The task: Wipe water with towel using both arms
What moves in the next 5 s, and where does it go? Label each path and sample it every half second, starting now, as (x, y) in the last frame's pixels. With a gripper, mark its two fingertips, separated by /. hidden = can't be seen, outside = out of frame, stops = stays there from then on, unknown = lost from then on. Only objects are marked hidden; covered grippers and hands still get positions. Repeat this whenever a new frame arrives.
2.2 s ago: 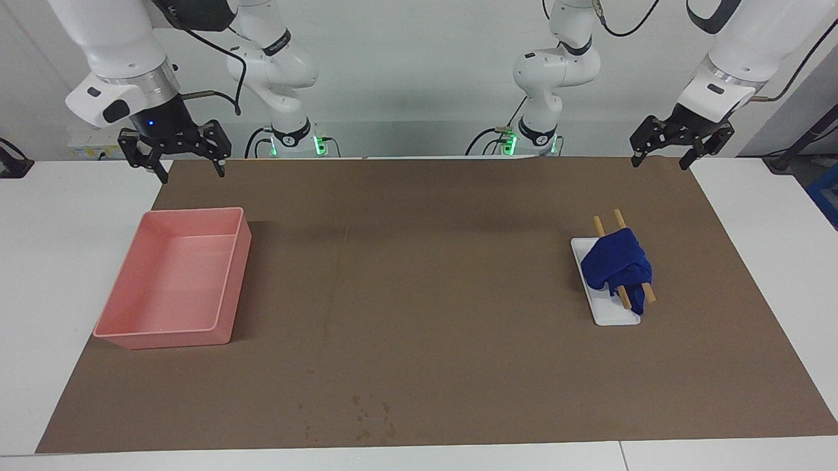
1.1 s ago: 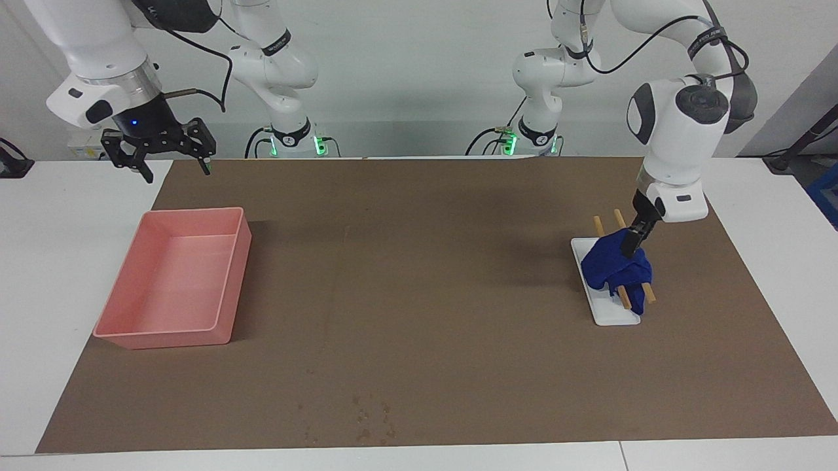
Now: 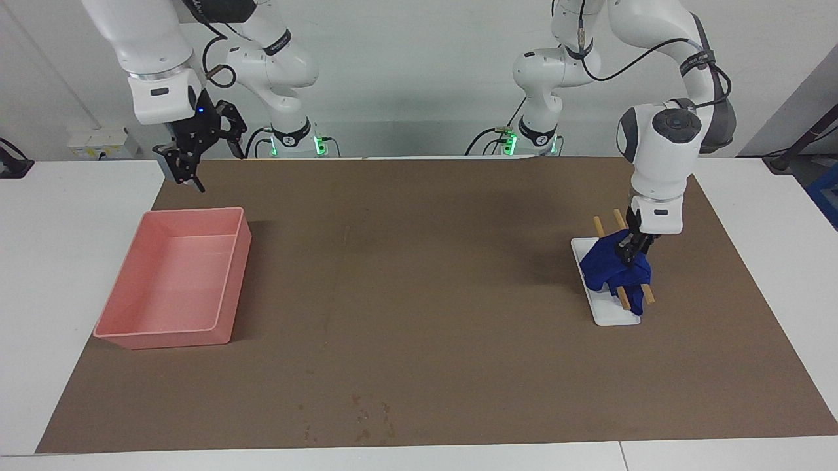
blue towel: (617, 267) (618, 267) (623, 251) (573, 223) (519, 206) (488, 196) (458, 181) (445, 173) (447, 175) (442, 178) (411, 194)
robot's left gripper: (629, 265)/(645, 252) (639, 259)/(643, 256) (637, 240)/(641, 236) (591, 202)/(592, 198) (540, 191)/(538, 185) (501, 181)/(499, 176) (470, 162)/(470, 156) (457, 153)/(457, 147) (458, 154)/(458, 149) (459, 156)/(458, 148) (507, 193)/(506, 162)
robot's right gripper: (198, 188)/(235, 158) (239, 195)/(271, 163) (306, 203)/(331, 172) (343, 201)/(368, 173) (391, 185)/(416, 159) (418, 168)/(445, 142) (427, 180)/(453, 156) (429, 186)/(454, 162) (440, 182)/(448, 175) (438, 183)/(442, 180) (395, 207)/(399, 204)

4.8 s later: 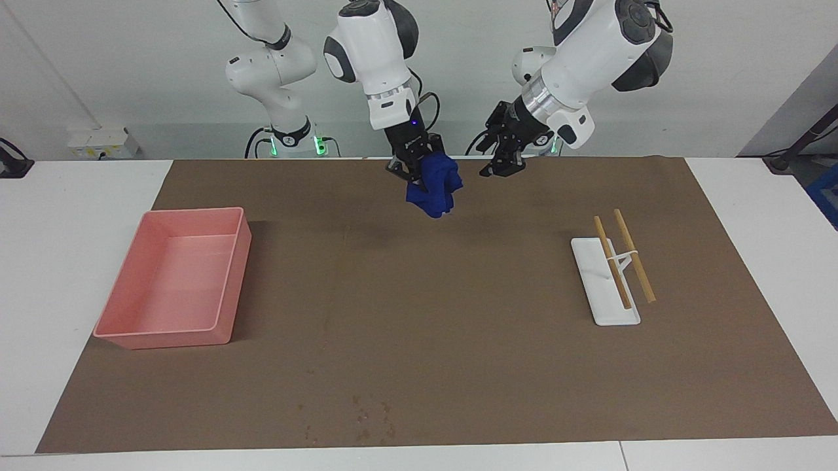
blue towel: (433, 183) (379, 211) (332, 247) (329, 276) (329, 286) (333, 288) (343, 272) (360, 257) (370, 247) (357, 256) (333, 278)
robot's left gripper: (485, 176)/(481, 154) (544, 210)/(551, 182) (564, 212)/(593, 194) (594, 197)/(635, 191) (624, 181)/(670, 180) (623, 166)/(669, 165) (624, 173)/(670, 172) stops
robot's right gripper: (423, 192)/(427, 189) (345, 226)/(349, 222) (325, 251)/(328, 248) (322, 280)/(325, 277) (323, 295)/(326, 292) (325, 298)/(326, 297) (334, 285)/(334, 285) (353, 261)/(353, 261) (367, 249)/(367, 249) (365, 252)/(365, 252) (319, 289)/(319, 289)

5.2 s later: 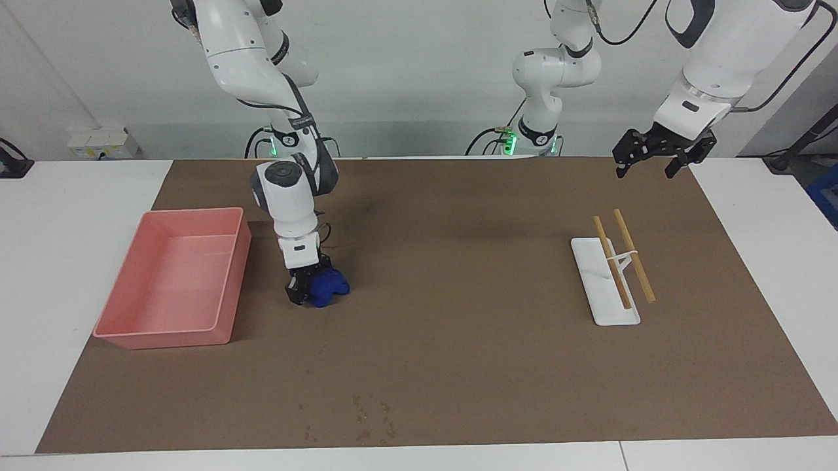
blue towel: (325, 288) (325, 298) (324, 305) (324, 305) (324, 305) (325, 305) (356, 280) (375, 265) stops
robot's right gripper: (315, 297)/(315, 297) (314, 316)/(314, 316) (314, 315)/(314, 315) (316, 312)/(316, 312) (316, 312)/(316, 312) (316, 312)/(316, 312) (332, 295)/(332, 295) (368, 265)/(368, 265) stops

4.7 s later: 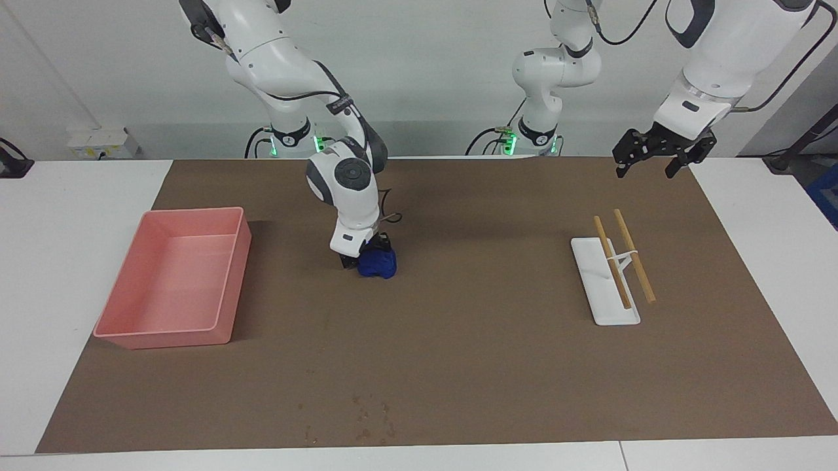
blue towel: (376, 263) (373, 259) (371, 258) (369, 253) (367, 250) (360, 252) (370, 245) (380, 237) (359, 239) (331, 245) (299, 233)
robot's right gripper: (367, 263)/(367, 263) (364, 260)/(364, 260) (361, 256)/(361, 256) (358, 248)/(358, 248) (355, 242)/(355, 242) (350, 252)/(350, 252) (355, 244)/(355, 244) (375, 232)/(375, 232) (341, 246)/(341, 246) (309, 247)/(309, 247) (292, 226)/(292, 226)

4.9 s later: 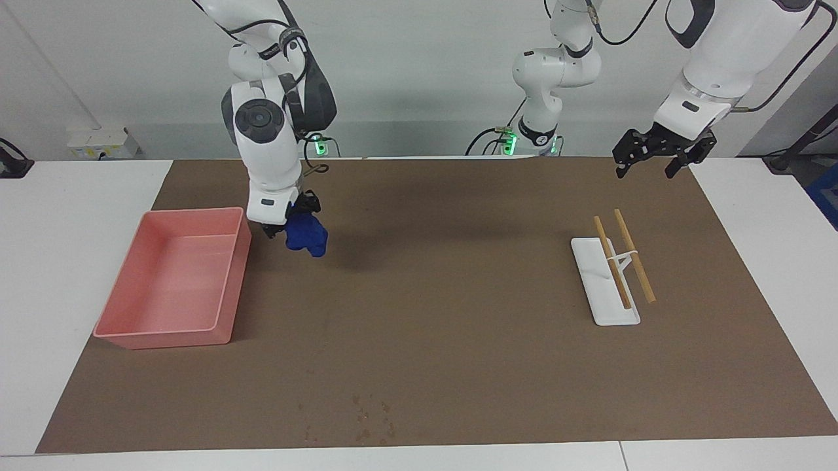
blue towel: (305, 234) (250, 227) (219, 237) (210, 256) (193, 272) (194, 289) stops
robot's right gripper: (294, 229)/(294, 229) (246, 216)/(246, 216) (206, 236)/(206, 236) (187, 265)/(187, 265) (184, 278)/(184, 278) (177, 285)/(188, 272) (165, 275)/(197, 246) (191, 215)/(232, 191) (217, 173)/(263, 153) (232, 153)/(279, 138) (215, 156)/(262, 141)

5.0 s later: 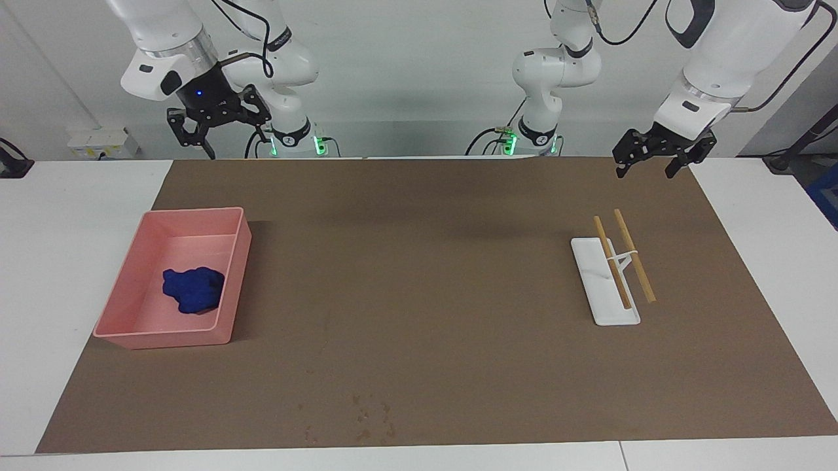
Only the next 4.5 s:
robot's right gripper: (214, 156)/(262, 141) (213, 171)/(261, 157) (214, 183)/(262, 170) (213, 183)/(260, 171) (202, 185)/(250, 174) (202, 185)/(251, 174) (196, 184)/(246, 174) stops

